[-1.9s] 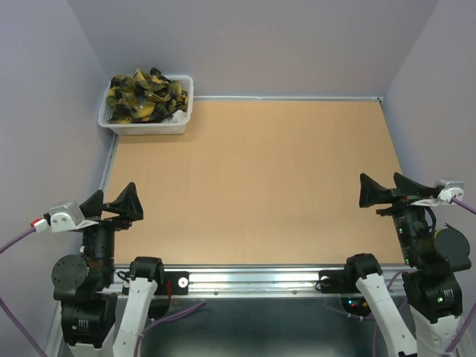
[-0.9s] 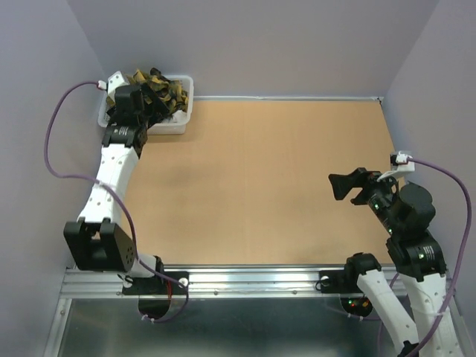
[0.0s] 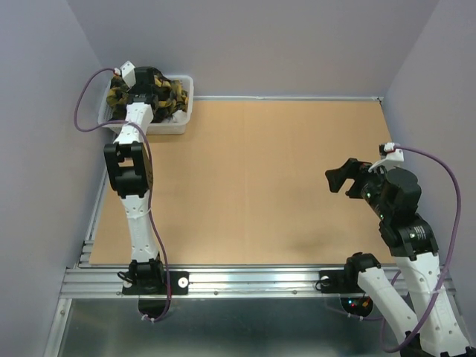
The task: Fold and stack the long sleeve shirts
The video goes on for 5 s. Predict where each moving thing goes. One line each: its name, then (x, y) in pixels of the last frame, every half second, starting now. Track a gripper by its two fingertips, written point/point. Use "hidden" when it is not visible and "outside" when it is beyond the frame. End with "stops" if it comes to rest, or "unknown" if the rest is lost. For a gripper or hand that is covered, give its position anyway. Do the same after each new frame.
yellow and black plaid shirt: (147, 97) (144, 81) (182, 72) (247, 79) (307, 116) (294, 176) (270, 225) stops
robot's left gripper: (149, 98)/(151, 96) (146, 72)/(146, 71) outside (313, 22)/(314, 22) (314, 34)/(315, 36) (234, 166)/(236, 166) (177, 185)/(191, 172) (183, 169)/(209, 163) (166, 165)/(191, 159) (175, 171)/(189, 169) (179, 178)/(182, 177)
robot's right gripper: (326, 170)/(350, 172) (323, 171)/(348, 172) (327, 168)/(352, 165) (335, 171)/(361, 167) (340, 172)/(368, 167) (338, 180)/(365, 173) (314, 172)/(338, 167) (287, 188)/(308, 187) (259, 180)/(278, 175) (254, 184)/(270, 181) (254, 185)/(263, 184)

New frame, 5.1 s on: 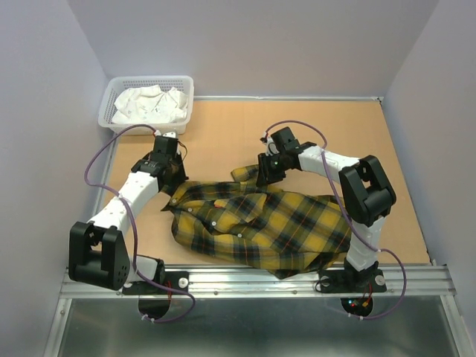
yellow and black plaid shirt: (270, 225) (263, 202) (264, 156) (266, 168) (257, 188) (257, 188) (257, 188) (257, 187) (256, 183) (256, 175) (256, 171)
robot's left gripper: (181, 179)/(182, 179) (192, 177)/(192, 177) (181, 106)/(181, 106) (167, 130)/(177, 126) (169, 162)/(190, 153) (176, 174)/(196, 166) (178, 164)/(196, 159) (188, 163)/(188, 163) (170, 150)/(170, 150) (166, 143)/(167, 143) (173, 166)/(173, 166)
robot's right gripper: (256, 184)/(261, 184) (258, 147)/(258, 147) (267, 94)/(267, 94) (226, 153)/(228, 150) (235, 196)/(252, 177) (251, 161)/(275, 158) (243, 158)/(265, 160) (248, 157)/(253, 158) (276, 137)/(276, 137) (339, 135)/(339, 135) (313, 187)/(336, 190)

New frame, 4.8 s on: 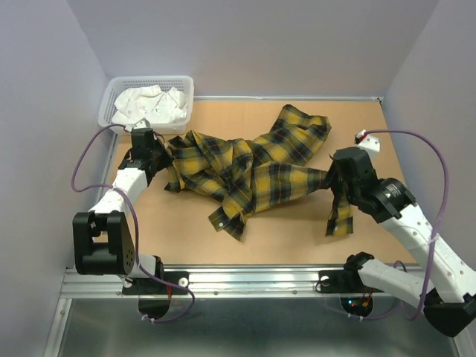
robot's left gripper: (170, 158)/(170, 158) (173, 166)/(174, 166) (174, 168)/(174, 167) (174, 167)/(174, 167) (174, 167)/(174, 167) (177, 169)/(177, 169) (178, 170)/(178, 170) (178, 169)/(178, 169) (176, 153)/(176, 153) (159, 151)/(178, 140) (184, 199)/(198, 189)
robot's right gripper: (329, 172)/(342, 177) (275, 203)/(295, 197) (241, 219)/(257, 211) (238, 218)/(247, 213) (236, 187)/(236, 187) (250, 79)/(251, 79) (267, 125)/(287, 123) (276, 198)/(292, 196) (249, 225)/(262, 219) (240, 199)/(261, 190) (288, 155)/(312, 159)

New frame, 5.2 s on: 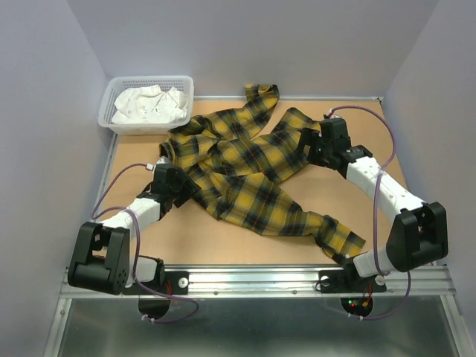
yellow and black plaid shirt: (254, 171) (255, 172) (254, 173) (253, 174) (257, 164) (271, 131) (275, 101) (261, 91) (260, 139) (260, 152) (259, 148)
robot's left gripper: (188, 196)/(199, 187) (192, 197)/(192, 197) (187, 191)/(187, 191) (184, 194)/(184, 194) (178, 181)/(178, 181) (167, 102)/(167, 102) (168, 91)/(168, 91) (163, 55)/(163, 55) (179, 149)/(179, 149) (184, 183)/(184, 183) (185, 166)/(185, 166)
robot's right gripper: (294, 154)/(318, 160) (313, 148)/(332, 160) (319, 144)/(330, 156) (320, 127)/(328, 135) (327, 124)/(327, 124) (373, 33)/(373, 33) (389, 15)/(389, 15) outside (362, 98)/(362, 98) (345, 154)/(346, 155) (345, 116)/(354, 123)

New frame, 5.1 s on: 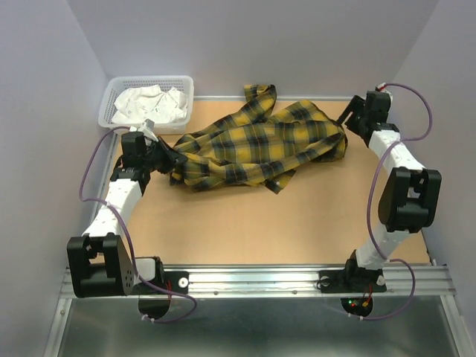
yellow and black plaid shirt: (259, 147) (261, 149) (262, 149) (262, 148) (263, 147) (262, 146) (263, 147) (264, 150) (262, 160) (254, 171) (252, 178)
robot's left gripper: (186, 158)/(186, 158) (192, 154)/(192, 154) (191, 145)/(191, 145) (190, 141)/(190, 141) (189, 140)/(189, 140) (189, 141)/(189, 141) (189, 142)/(189, 142) (188, 143)/(188, 143) (185, 155)/(185, 155) (177, 161)/(177, 161) (165, 192)/(169, 188)
robot's right gripper: (338, 117)/(354, 126) (284, 167)/(297, 164) (266, 207)/(276, 201) (263, 205)/(278, 198) (264, 196)/(280, 190) (262, 190)/(276, 184) (263, 183)/(275, 178) (270, 187)/(270, 187) (280, 200)/(280, 200) (288, 228)/(288, 227) (294, 250)/(305, 241)

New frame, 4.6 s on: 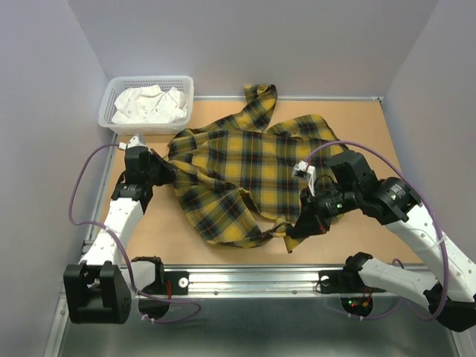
yellow and black plaid shirt: (254, 174) (252, 179) (251, 184) (252, 185) (257, 187) (258, 187) (258, 187) (260, 189) (265, 193) (270, 197) (270, 197)
robot's left gripper: (174, 167)/(174, 167) (161, 194)/(168, 188) (155, 178)/(174, 165) (171, 185)/(189, 177) (175, 193)/(188, 186) (172, 188)/(189, 181) (163, 173)/(180, 164) (165, 174)/(182, 165) (167, 183)/(183, 174) (164, 188)/(181, 179) (198, 130)/(211, 127)
robot's right gripper: (291, 236)/(291, 235) (293, 237)/(308, 228) (325, 183)/(348, 188) (336, 203)/(350, 211) (359, 210)/(360, 210) (341, 169)/(356, 179) (227, 189)/(241, 181) (237, 214)/(249, 203) (254, 226)/(267, 214) (264, 228)/(279, 216) (279, 165)/(297, 164)

